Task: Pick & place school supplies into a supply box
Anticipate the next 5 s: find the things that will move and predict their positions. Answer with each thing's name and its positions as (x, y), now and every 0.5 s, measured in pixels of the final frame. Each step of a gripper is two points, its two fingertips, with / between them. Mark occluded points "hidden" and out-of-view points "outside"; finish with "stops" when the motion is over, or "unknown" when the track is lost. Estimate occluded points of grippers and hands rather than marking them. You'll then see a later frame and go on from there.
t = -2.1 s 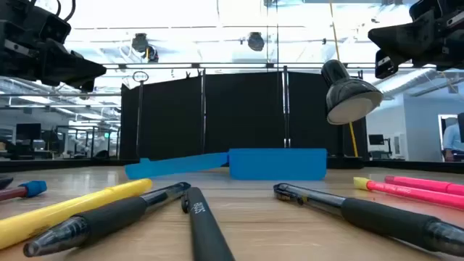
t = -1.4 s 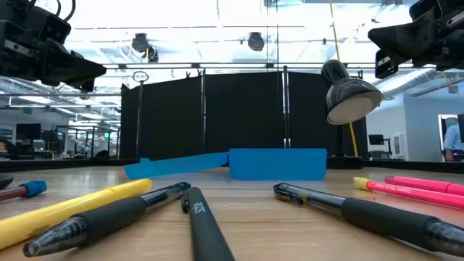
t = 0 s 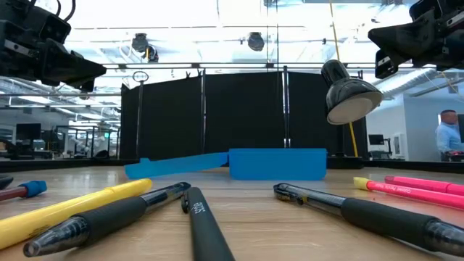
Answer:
black scissors: (4, 182) (4, 182) (4, 182) (4, 182) (4, 182) (4, 182) (4, 182) (4, 182) (4, 182) (16, 181) (19, 181)
robot's left gripper: (105, 70)/(102, 69) (105, 70)/(102, 69) (105, 70)/(102, 69) (107, 65)/(105, 60) (106, 38)/(106, 38) outside outside outside outside outside/(11, 185) outside/(8, 163)
robot's right gripper: (369, 50)/(369, 50) (369, 50)/(369, 50) (369, 50)/(369, 50) (369, 56)/(369, 56) (368, 66)/(368, 66) (368, 66)/(368, 66) (367, 52)/(367, 52) (367, 51)/(367, 51) (367, 51)/(367, 51) (367, 48)/(367, 48) (367, 46)/(367, 46)

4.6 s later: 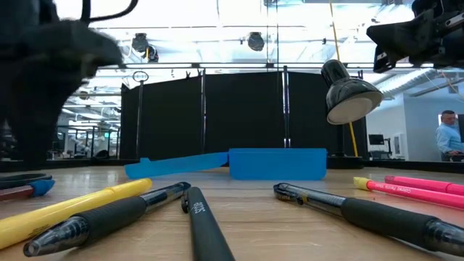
black scissors: (19, 181) (19, 181) (18, 180) (17, 179) (15, 179) (48, 123) (142, 55) (219, 60) (265, 104) (263, 125) (261, 147)
robot's left gripper: outside/(28, 169) outside/(9, 164) outside/(12, 183) outside outside/(1, 216) (52, 135)/(63, 132) (190, 33)/(196, 21) (232, 74)/(237, 67) (275, 116)/(282, 112) (268, 151)/(275, 148) (261, 151)/(268, 149)

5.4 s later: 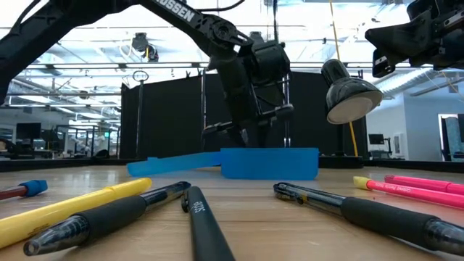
robot's left gripper: (257, 161)/(264, 159) (256, 166)/(276, 161) (256, 89)/(272, 80) (210, 32)/(210, 32) (157, 22)/(157, 22) (149, 39)/(148, 39) (145, 53)/(145, 51) (136, 49)/(135, 48) (133, 29)/(133, 29) (136, 40)/(136, 39) (144, 48)/(144, 48)
robot's right gripper: (366, 51)/(366, 51) (366, 51)/(366, 51) (366, 60)/(366, 60) (371, 71)/(371, 71) (371, 75)/(371, 75) (372, 88)/(372, 88) (375, 96)/(375, 96) (374, 93)/(374, 93) (363, 52)/(363, 52) (366, 51)/(366, 51) (314, 52)/(314, 52)

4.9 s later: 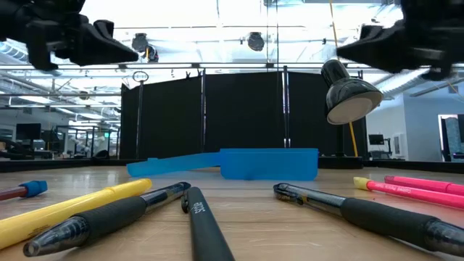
pink marker: (435, 186) (435, 186) (435, 186) (435, 186) (435, 186) (435, 186) (427, 184) (406, 179) (405, 165) (394, 158) (322, 115)
robot's left gripper: (140, 55)/(140, 55) (148, 44)/(147, 44) (148, 44)/(147, 45) (147, 48)/(147, 48) stops
robot's right gripper: (328, 53)/(328, 53) (306, 71)/(306, 71) (326, 58)/(326, 58) (369, 120)/(369, 122) (418, 179)/(428, 186) (429, 214)/(439, 216) (444, 232)/(446, 230) (384, 211)/(385, 210) (369, 177)/(370, 176) (355, 158)/(358, 160) (275, 75)/(276, 78)

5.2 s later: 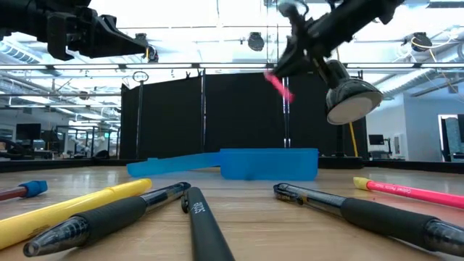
pink marker: (279, 87) (259, 167) stops
robot's left gripper: (148, 47)/(147, 48) (147, 57)/(147, 58) (148, 56)/(147, 57) (149, 47)/(148, 47) (150, 39)/(150, 38) (144, 42)/(144, 39) outside (42, 47)/(51, 46) (25, 145)/(76, 148) outside/(26, 194) outside/(30, 213)
robot's right gripper: (270, 80)/(271, 82) (255, 124)/(255, 124) (250, 54)/(250, 54) (311, 39)/(311, 39) (332, 62)/(332, 62) (337, 64)/(337, 64) (338, 64)/(338, 64) (338, 59)/(338, 59) (337, 60)/(337, 60) (337, 60)/(337, 60) (338, 65)/(338, 65)

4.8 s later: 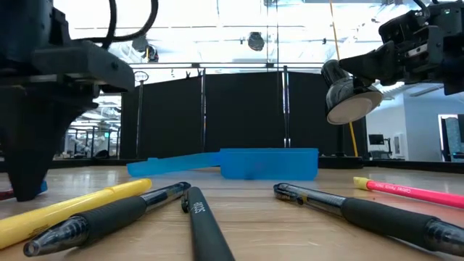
red pencil with blue eraser: (19, 191) (18, 191) (15, 191) (12, 191) (9, 190) (23, 187) (60, 120) (158, 91) (238, 122) (255, 157) (253, 167)
robot's left gripper: outside/(15, 208) (1, 210)/(49, 215) (22, 221)/(69, 223) (7, 226)/(50, 227) (17, 228)/(28, 229) (52, 199)/(54, 199) (133, 118)/(135, 118) (217, 71)/(218, 70) (257, 107)/(257, 106) (268, 141)/(269, 140) (258, 148)/(259, 148)

